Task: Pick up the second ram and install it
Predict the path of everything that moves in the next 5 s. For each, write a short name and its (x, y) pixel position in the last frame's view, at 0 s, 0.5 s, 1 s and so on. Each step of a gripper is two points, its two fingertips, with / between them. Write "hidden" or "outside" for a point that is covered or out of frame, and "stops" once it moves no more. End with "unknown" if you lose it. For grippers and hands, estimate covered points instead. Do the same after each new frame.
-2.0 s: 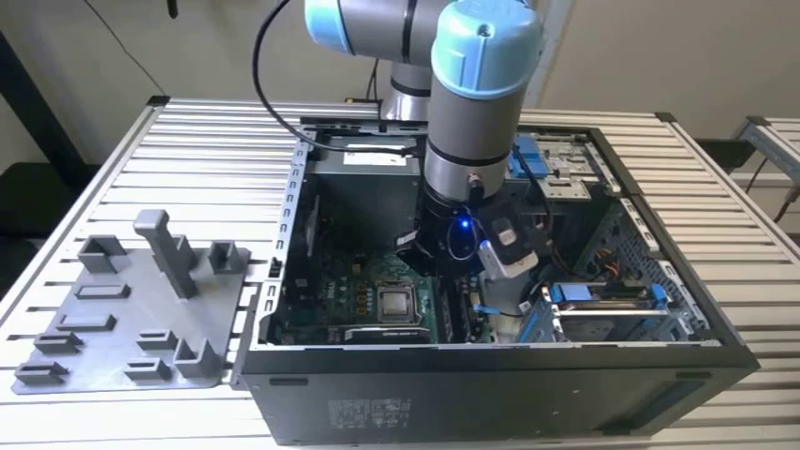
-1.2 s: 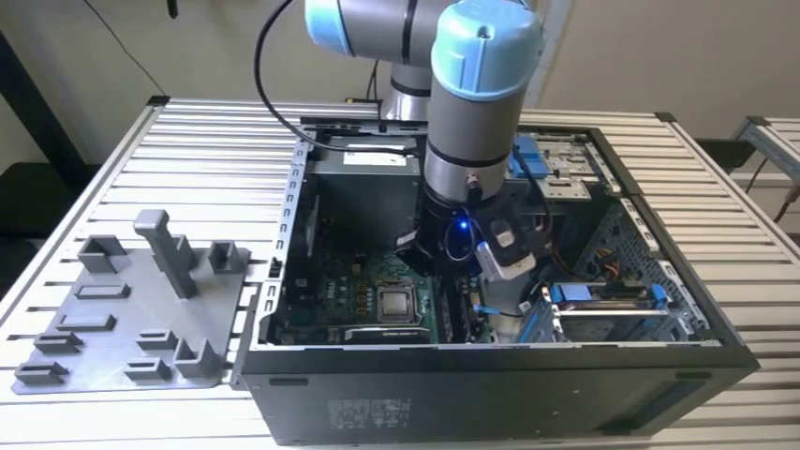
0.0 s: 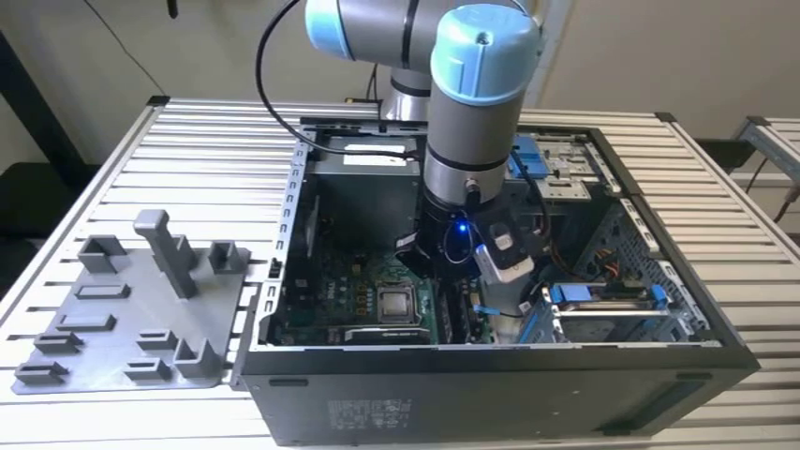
black robot gripper: (442, 290)/(449, 290) (442, 288)/(449, 288) (442, 285)/(449, 285) (442, 282)/(448, 282) (442, 279)/(448, 279) stops

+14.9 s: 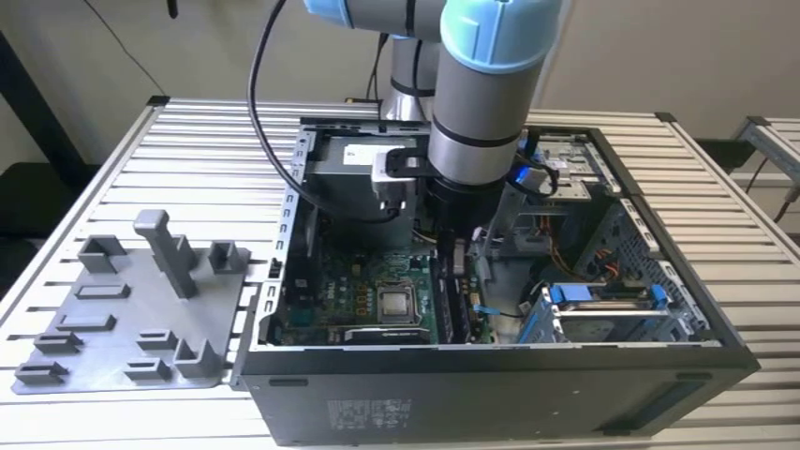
black robot gripper: (449, 285)/(449, 280) (449, 287)/(449, 282) (449, 288)/(449, 283) (450, 289)/(450, 284) (451, 291)/(451, 286) (453, 292)/(453, 287) (454, 293)/(454, 288) (454, 294)/(454, 289) (453, 298)/(453, 293) stops

